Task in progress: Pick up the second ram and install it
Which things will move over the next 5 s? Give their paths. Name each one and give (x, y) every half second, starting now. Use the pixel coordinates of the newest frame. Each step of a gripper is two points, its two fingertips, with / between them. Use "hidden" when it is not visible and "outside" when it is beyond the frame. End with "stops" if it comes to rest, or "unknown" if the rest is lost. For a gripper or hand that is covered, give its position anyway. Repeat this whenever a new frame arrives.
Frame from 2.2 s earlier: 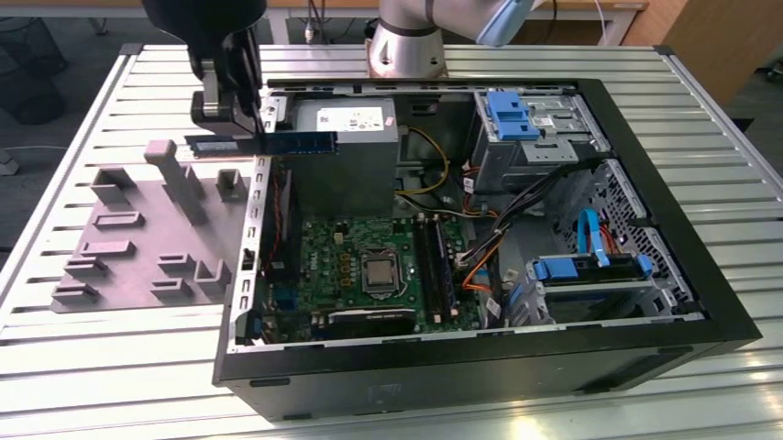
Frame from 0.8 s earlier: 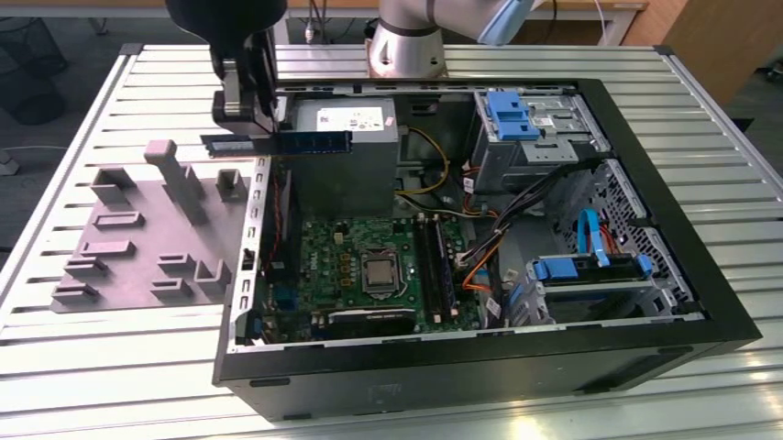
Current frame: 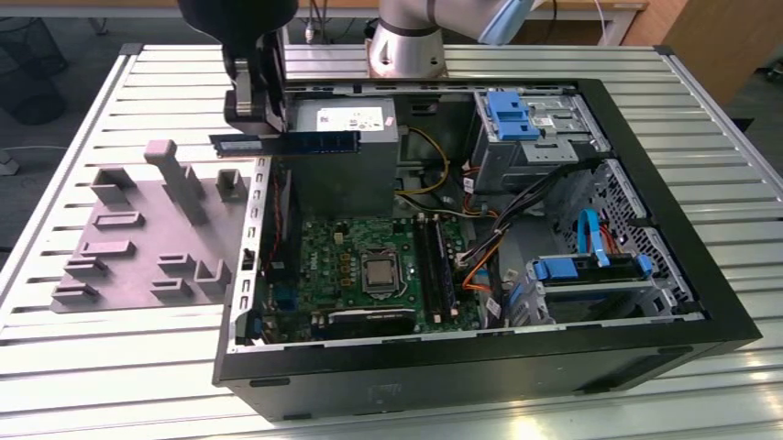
blue RAM stick: (285, 144) (290, 143) (295, 143) (303, 143) (310, 143) (318, 143) (329, 143) (340, 142) (352, 142) (363, 142) (372, 142)
black robot gripper: (279, 138)/(281, 133) (284, 138)/(286, 133) (289, 138)/(292, 133) (297, 138)/(299, 133) (304, 138)/(307, 133) (312, 138)/(314, 133) (323, 138)/(325, 133) (335, 138)/(337, 133) (347, 137)/(349, 132) (360, 137)/(361, 132) (369, 137)/(370, 132)

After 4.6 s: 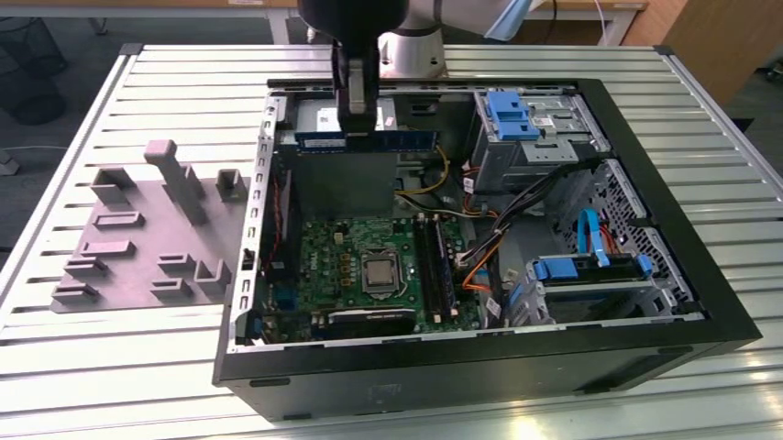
blue RAM stick: (366, 142) (373, 141) (380, 141) (388, 141) (395, 141) (403, 141) (412, 141) (420, 141) (429, 141) (434, 141) (438, 141)
black robot gripper: (362, 137)/(363, 132) (370, 137)/(371, 132) (378, 136)/(379, 131) (387, 136)/(387, 131) (395, 136)/(395, 131) (403, 135)/(403, 131) (412, 135)/(412, 130) (421, 135)/(420, 130) (430, 135)/(429, 130) (435, 134)/(434, 130) (439, 134)/(438, 130)

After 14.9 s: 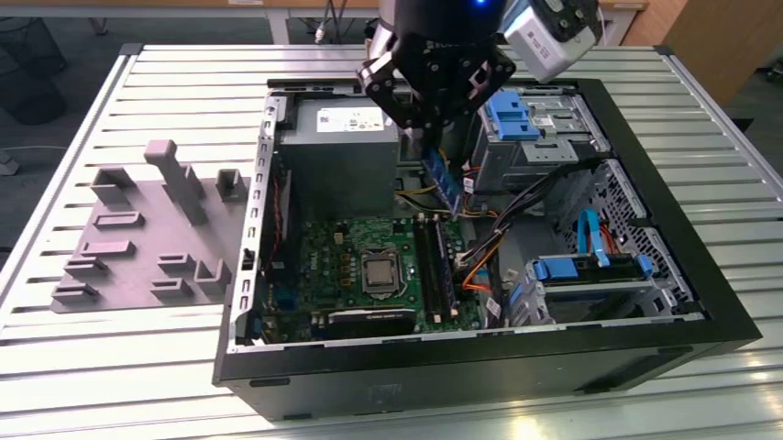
blue RAM stick: (432, 161) (431, 162) (430, 163) (428, 164) (429, 165) (429, 167) (429, 168) (429, 170) (429, 173) stops
black robot gripper: (426, 147)/(433, 144) (425, 147)/(432, 145) (424, 147)/(432, 146) (423, 148)/(432, 148) (424, 149)/(432, 149) (424, 151)/(433, 151) (424, 152)/(433, 152) (424, 155)/(433, 155) (424, 158)/(433, 158) stops

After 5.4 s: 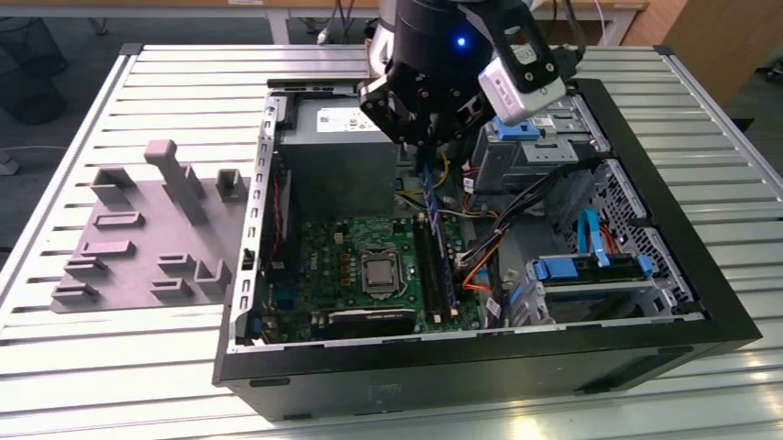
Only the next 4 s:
blue RAM stick: (428, 181) (427, 184) (427, 187) (426, 190) (426, 193) stops
black robot gripper: (423, 166)/(432, 166) (423, 169)/(431, 169) (422, 173)/(431, 173) (421, 176)/(430, 176) (421, 179)/(429, 179) (421, 182)/(429, 182) stops

